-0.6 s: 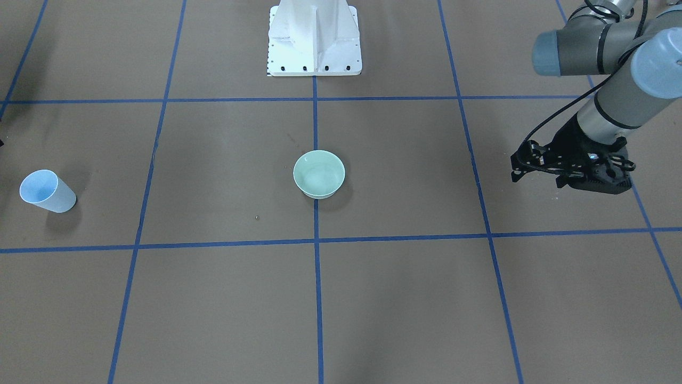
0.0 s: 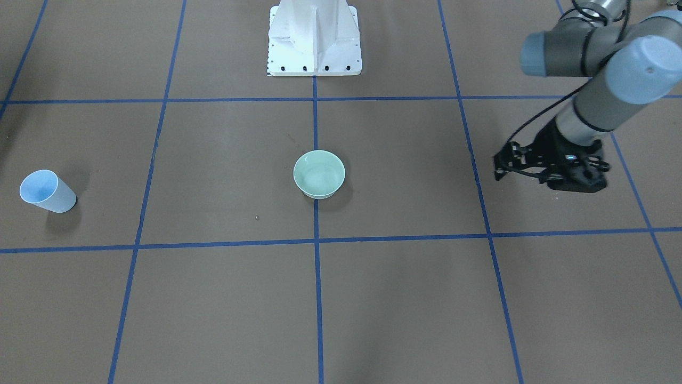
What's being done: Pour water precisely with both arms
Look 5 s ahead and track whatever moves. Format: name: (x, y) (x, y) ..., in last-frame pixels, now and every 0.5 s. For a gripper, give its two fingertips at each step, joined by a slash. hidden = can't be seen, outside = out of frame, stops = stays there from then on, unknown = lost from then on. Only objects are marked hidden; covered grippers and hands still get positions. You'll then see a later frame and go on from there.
pale green bowl: (319, 175) (319, 175) (319, 175) (319, 175) (322, 175) (371, 174) (419, 173) (467, 173) (522, 165) (545, 164) (547, 167)
robot's left gripper: (534, 180)/(494, 176) (422, 164)/(384, 161) (378, 164)/(344, 162) (365, 168)/(333, 165) (361, 173)/(334, 171) (346, 173)/(345, 173) (368, 175)/(368, 175) (484, 174)/(483, 174) (558, 163)/(558, 163) (572, 165)/(570, 165) (588, 171)/(569, 170)

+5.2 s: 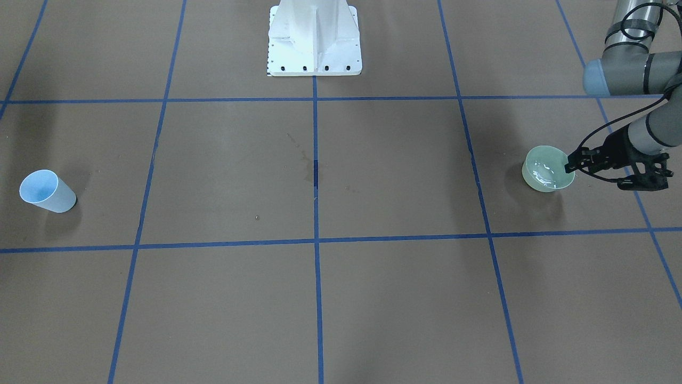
robot's left gripper: (611, 172)/(580, 169) outside/(653, 166) outside outside outside stops

